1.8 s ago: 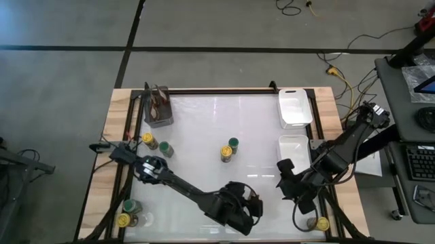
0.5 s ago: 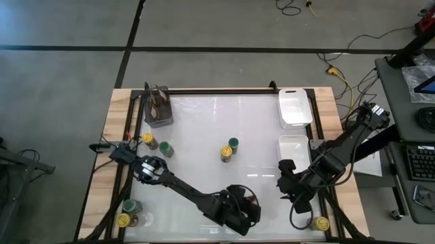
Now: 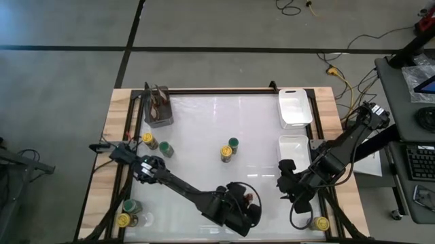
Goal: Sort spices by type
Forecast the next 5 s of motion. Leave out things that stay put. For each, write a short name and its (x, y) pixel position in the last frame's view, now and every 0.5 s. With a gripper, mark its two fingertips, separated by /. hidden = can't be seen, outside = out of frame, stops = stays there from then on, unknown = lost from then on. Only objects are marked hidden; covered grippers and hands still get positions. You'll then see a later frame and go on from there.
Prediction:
red-brown spice packet: (247, 199) (224, 178) (193, 150) (162, 123) (158, 103) (160, 106) stops
robot's left gripper: (248, 197)/(248, 197) (223, 175)/(223, 175) (182, 135)/(182, 135) (160, 123)/(160, 123) (166, 110)/(166, 110) (164, 105)/(164, 105) (164, 108)/(164, 108) (166, 108)/(166, 108) (164, 108)/(164, 108) stops
robot's right gripper: (281, 198)/(278, 188) (279, 200)/(275, 190) (271, 199)/(269, 189) (256, 198)/(255, 188) (243, 175)/(243, 165) (237, 154)/(238, 145) (237, 150)/(238, 142) stops

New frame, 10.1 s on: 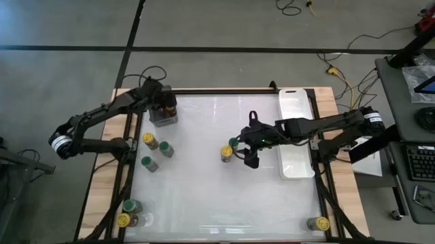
robot's left gripper: (166, 102)/(166, 102) (166, 104)/(167, 103) (165, 102)/(170, 101) (167, 104)/(172, 103) (170, 103)/(170, 103) (171, 102)/(171, 102) (172, 103)/(172, 103) (172, 106)/(177, 105) (170, 108)/(175, 108) (172, 111)/(177, 110) (174, 108)/(178, 106)

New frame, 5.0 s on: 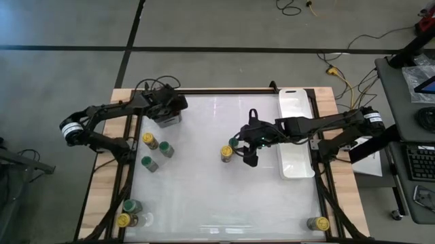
robot's left gripper: (174, 108)/(178, 106) (174, 107)/(178, 105) (172, 104)/(175, 103) (174, 102)/(174, 102) (174, 98)/(174, 98) (170, 101)/(170, 101) (171, 100)/(171, 100) (171, 99)/(171, 99) (171, 97)/(171, 97) (175, 93)/(175, 93) (192, 115)/(192, 115)

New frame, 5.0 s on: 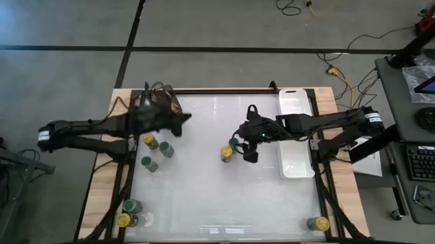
green-lidded spice jar: (233, 146) (233, 146) (233, 146) (233, 146) (233, 145) (233, 145) (233, 145) (233, 145) (232, 144) hidden (266, 148)
robot's left gripper: (192, 115)/(192, 115) (195, 146)/(195, 146) (200, 155)/(200, 155) (199, 149)/(199, 149) (200, 151)/(200, 151) (200, 152)/(200, 152) (200, 151)/(200, 151) (200, 149)/(200, 149) (199, 149)/(199, 149) (199, 161)/(199, 161) (203, 161)/(203, 161)
robot's right gripper: (234, 143)/(235, 133) (237, 146)/(238, 132) (236, 151)/(238, 138) (233, 148)/(235, 134) (230, 149)/(233, 136) (230, 148)/(233, 135) (231, 148)/(234, 135) (230, 148)/(232, 135) (230, 146)/(233, 137) (241, 143)/(243, 135) (271, 147)/(275, 139)

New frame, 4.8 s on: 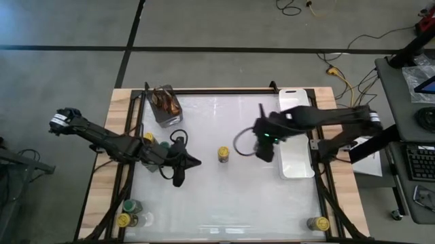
green-lidded spice jar: (260, 144) (276, 153) (293, 161) (292, 164) (290, 166) (290, 167) (290, 167) hidden (290, 167) stops
robot's left gripper: (201, 163)/(201, 163) (205, 160)/(205, 160) (206, 160)/(206, 160) (207, 159)/(207, 159) (207, 159)/(207, 159) (207, 159)/(207, 159) (207, 158)/(207, 158) (207, 158)/(207, 158) (207, 159)/(207, 159) (192, 171)/(192, 171) (185, 168)/(185, 168)
robot's right gripper: (258, 145)/(261, 137) (283, 153)/(285, 145) (293, 165)/(294, 157) (290, 169)/(290, 160) (289, 171)/(289, 163) (289, 172)/(288, 163) (288, 173)/(288, 161) (277, 166)/(279, 150) (243, 176)/(247, 160) (227, 160)/(231, 144) (227, 137)/(232, 123)

